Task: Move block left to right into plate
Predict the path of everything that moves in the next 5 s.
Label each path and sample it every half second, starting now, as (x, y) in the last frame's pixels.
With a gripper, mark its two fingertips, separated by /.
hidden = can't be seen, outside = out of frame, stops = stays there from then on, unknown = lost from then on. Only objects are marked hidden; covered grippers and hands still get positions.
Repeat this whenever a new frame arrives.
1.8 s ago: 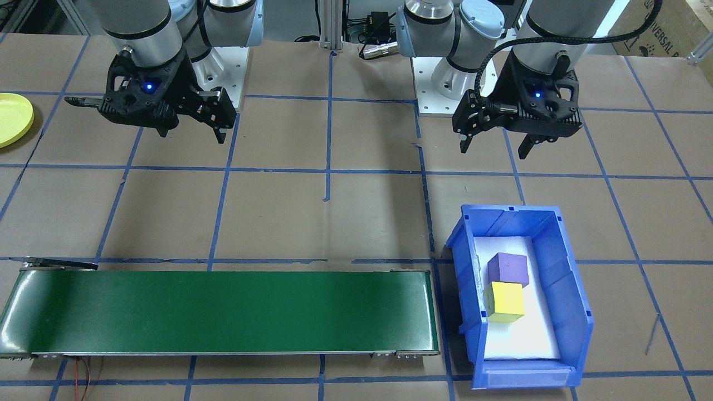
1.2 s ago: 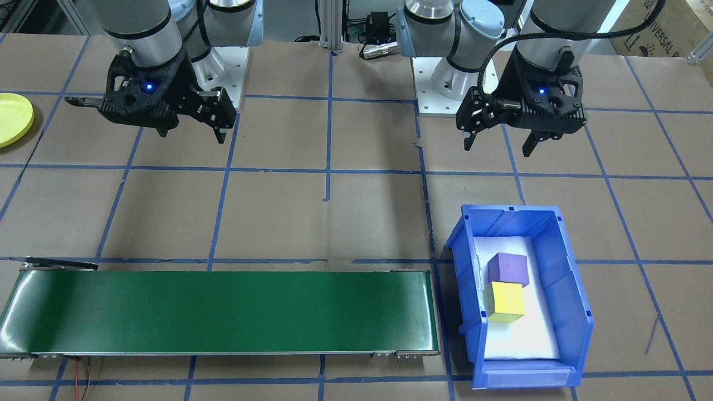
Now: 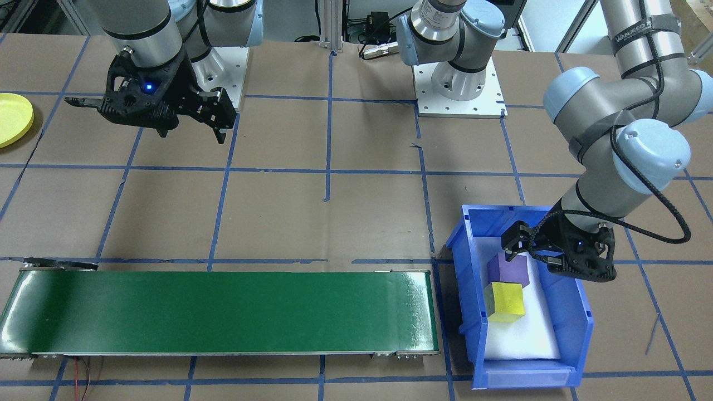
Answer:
purple block: (508, 271) (508, 271) (508, 271) (513, 270) (523, 268) (533, 266) (503, 259) (460, 252) (435, 272) (411, 290) (393, 290)
robot's left gripper: (556, 266)/(509, 259) (531, 262)/(489, 254) (528, 266)/(487, 258) (531, 269)/(489, 261) (510, 273)/(501, 272) (532, 271)/(521, 269) (527, 238)/(513, 235) (459, 255)/(446, 250) (446, 282)/(411, 265) (448, 289)/(404, 269) (483, 291)/(433, 273)

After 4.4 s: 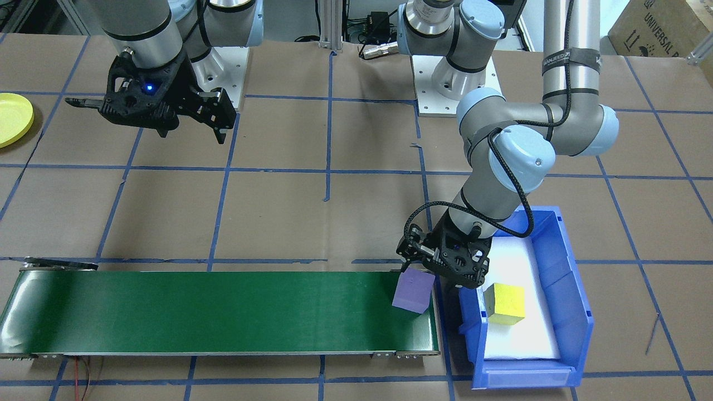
purple block: (413, 290) (395, 290) (378, 290) (361, 290) (344, 290) (327, 290) (310, 291) (292, 291) (273, 291) (257, 291) (240, 291)
yellow block: (506, 302) (506, 302) (506, 302) (506, 302) (506, 302) (506, 302) (506, 302) (519, 297) (533, 292) (499, 292) (464, 292)
robot's left gripper: (447, 289)/(404, 269) (474, 290)/(426, 272) (549, 299)/(496, 286) (556, 309)/(507, 296) (543, 309)/(497, 297) (538, 308)/(494, 296) (519, 308)/(503, 303) (529, 313)/(514, 309) (550, 295)/(530, 290) (495, 283)/(476, 276) (449, 291)/(433, 283)
robot's right gripper: (221, 139)/(167, 133) (221, 139)/(167, 133) (220, 139)/(167, 133) (219, 141)/(165, 137) (219, 141)/(163, 141) (212, 144)/(155, 143) (201, 146)/(144, 144) (177, 153)/(120, 152) (135, 161)/(78, 157) (62, 193)/(4, 187) (85, 243)/(35, 240)

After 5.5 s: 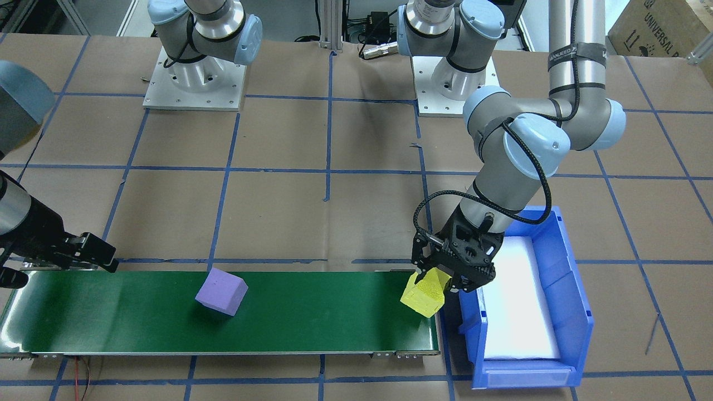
purple block: (222, 291) (202, 291) (184, 292) (170, 293) (155, 294) (131, 295) (82, 294) hidden hidden hidden hidden
yellow block: (426, 292) (413, 291) (400, 291) (383, 291) (366, 291) (349, 291) (330, 292) (312, 292) (295, 292) (277, 292) (261, 292)
robot's left gripper: (438, 294)/(421, 285) (443, 297)/(401, 273) (442, 297)/(398, 271) (486, 257)/(435, 236) (525, 183)/(469, 168) (547, 161)/(493, 150) (550, 143)/(497, 138) (541, 131)/(488, 130) (504, 126)/(453, 126) stops
robot's right gripper: (117, 269)/(74, 266) (124, 276)/(83, 272) (139, 282)/(98, 275) (169, 292)/(127, 282) (170, 299)/(134, 290) (157, 297)/(139, 292) (110, 299)/(92, 294) (10, 267)/outside outside outside outside

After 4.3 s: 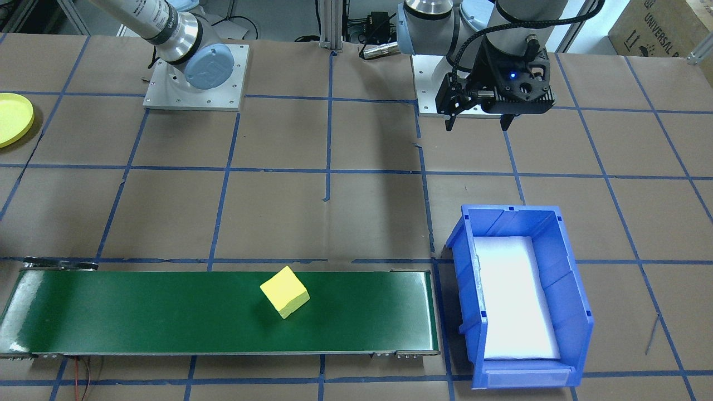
yellow block: (284, 292) (268, 292) (251, 292) (235, 292) (216, 292) (198, 292) (179, 293) (164, 294) (127, 291) (69, 287) (13, 282)
robot's right gripper: outside outside outside outside (51, 275)/(0, 285) (147, 275)/(94, 295) (183, 279)/(133, 299) (189, 286)/(144, 305) (165, 289)/(146, 297) (115, 295)/(93, 301) outside

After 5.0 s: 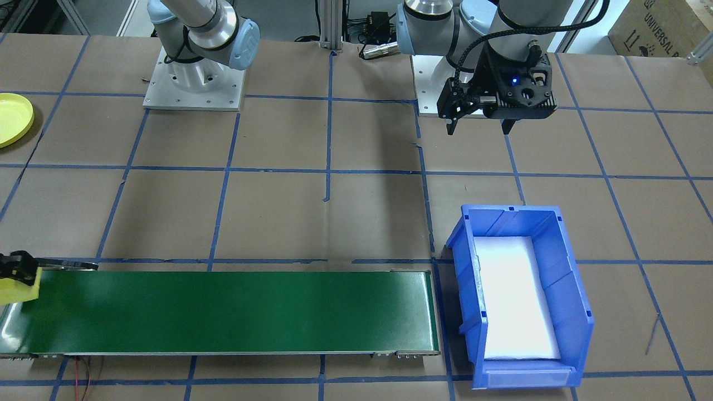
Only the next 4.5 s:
yellow block: (13, 282) hidden hidden hidden (0, 115) stops
robot's right gripper: outside outside outside outside outside outside outside (80, 132)/(25, 125) (186, 126)/(130, 116) (208, 132)/(152, 124)

